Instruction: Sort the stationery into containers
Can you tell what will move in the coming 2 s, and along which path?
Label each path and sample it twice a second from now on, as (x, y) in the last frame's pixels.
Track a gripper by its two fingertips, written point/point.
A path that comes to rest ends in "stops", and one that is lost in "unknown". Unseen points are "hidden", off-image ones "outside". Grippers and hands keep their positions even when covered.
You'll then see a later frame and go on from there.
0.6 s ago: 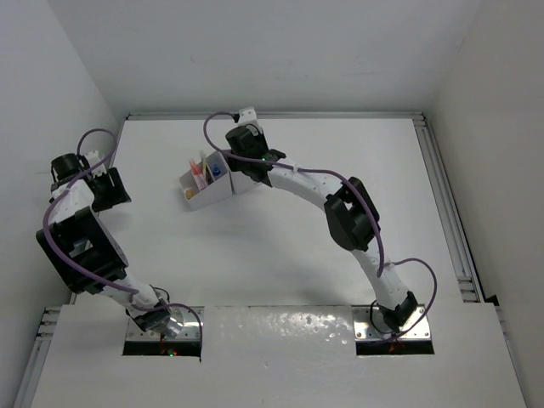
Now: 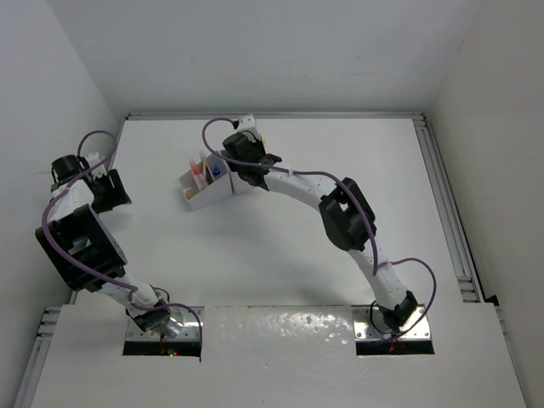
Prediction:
robot's left gripper: (113, 206)/(128, 201) (113, 206)/(128, 201) (113, 206)/(128, 201) (111, 199)/(126, 194) (131, 193)/(147, 191)
robot's right gripper: (260, 153)/(260, 153) (256, 159)/(260, 158) (250, 148)/(259, 146) (348, 152)/(378, 161) (396, 208)/(421, 228)

